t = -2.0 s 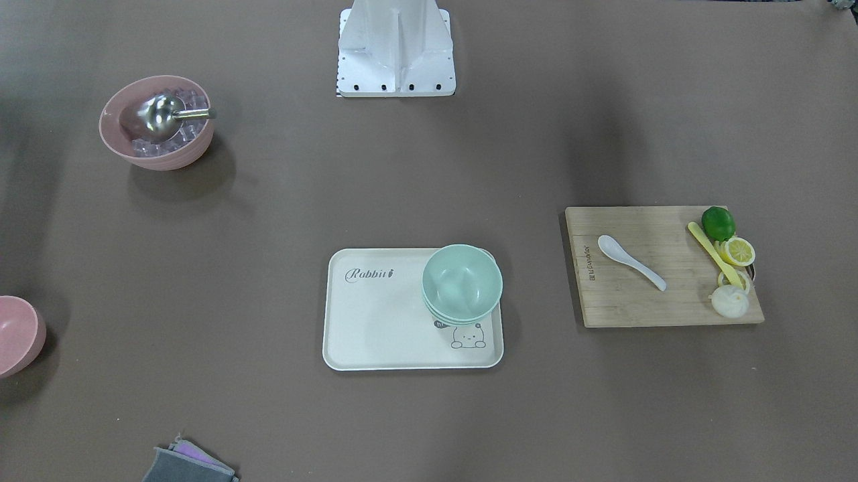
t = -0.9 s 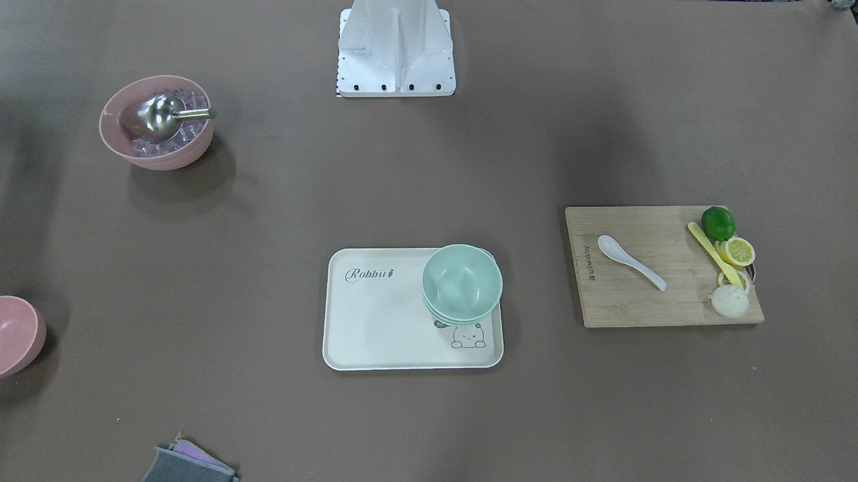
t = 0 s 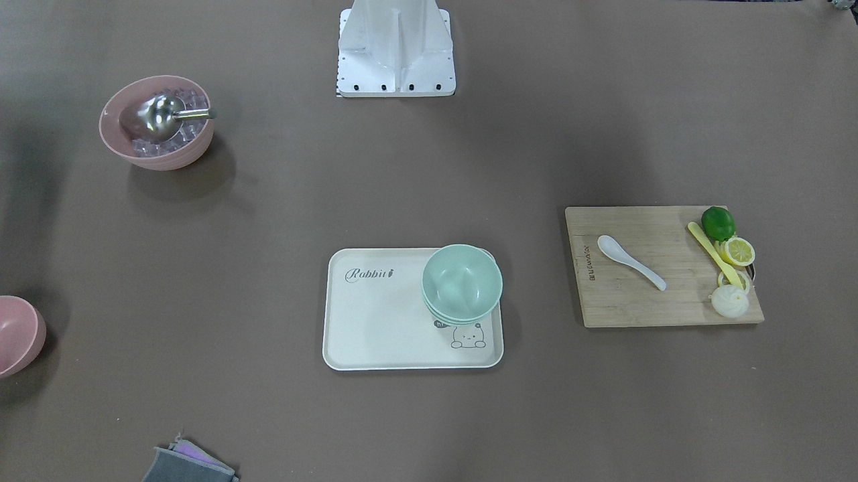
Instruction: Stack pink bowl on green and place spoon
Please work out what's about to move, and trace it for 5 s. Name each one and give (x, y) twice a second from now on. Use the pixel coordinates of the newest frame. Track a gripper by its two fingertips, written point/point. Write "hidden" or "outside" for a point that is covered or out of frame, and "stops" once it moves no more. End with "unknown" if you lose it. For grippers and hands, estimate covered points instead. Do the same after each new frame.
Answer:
small pink bowl: (1, 336) (1, 336) (1, 336) (1, 336) (10, 336) (37, 336) (65, 336) (113, 331) (250, 306) (386, 281) (447, 274)
robot's right gripper: outside outside outside outside outside outside outside (43, 353)/(40, 354) (225, 333)/(222, 333) (356, 279)/(353, 279) (430, 273)/(427, 272)

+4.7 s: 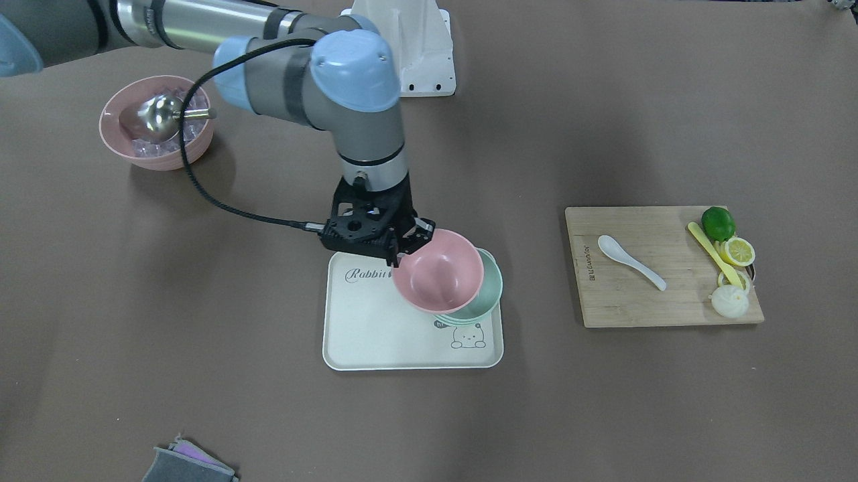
small pink bowl: (437, 272) (454, 276) (465, 278) stops
robot's left gripper: outside outside outside outside outside outside outside outside outside outside/(828, 216) (752, 247)/(710, 260)
robot's right gripper: (392, 272)/(389, 271) (432, 274)/(429, 273) (423, 277)/(421, 276) (423, 276)/(420, 276) (423, 274)/(421, 274) (421, 277)/(419, 277) (422, 281)/(419, 280) (429, 284)/(415, 282) (418, 285)/(369, 278) (283, 309)/(218, 310) (74, 325)/outside

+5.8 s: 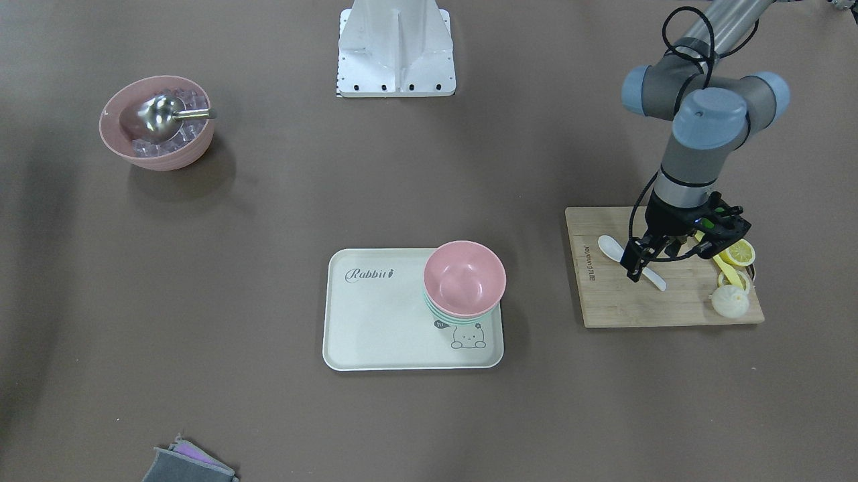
white spoon: (630, 261) (629, 262) (630, 262) (628, 261) (601, 263) (571, 266) (538, 271) (506, 276) (480, 279) (471, 276) (469, 277)
robot's left gripper: (663, 259)/(629, 281) (660, 269)/(633, 288) (652, 275)/(640, 284) (648, 277)/(642, 281) (626, 277)/(620, 282) (585, 293)/(578, 299) (543, 317)/(537, 324) (516, 306)/(509, 312) (497, 296)/(490, 302) (499, 286)/(476, 302) (537, 265)/(489, 284)

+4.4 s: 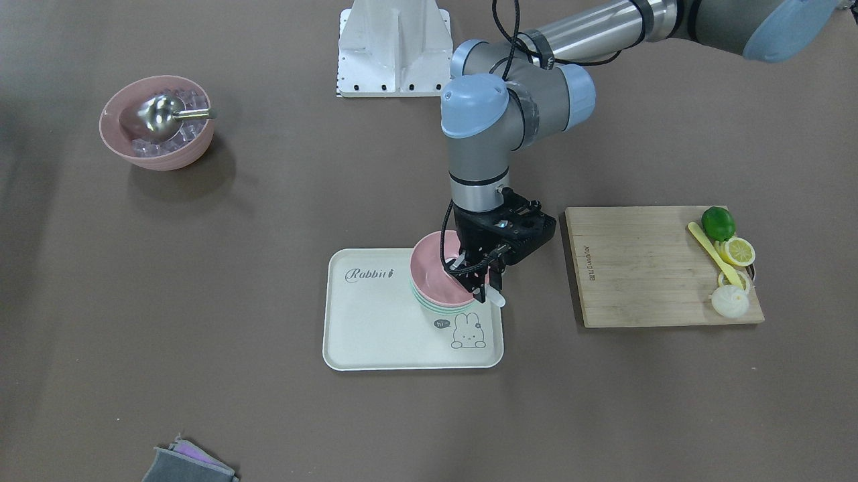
robot's left gripper: (496, 292)/(483, 301) (519, 268)/(473, 290) (666, 259)/(608, 264) outside/(796, 229) outside outside outside stops

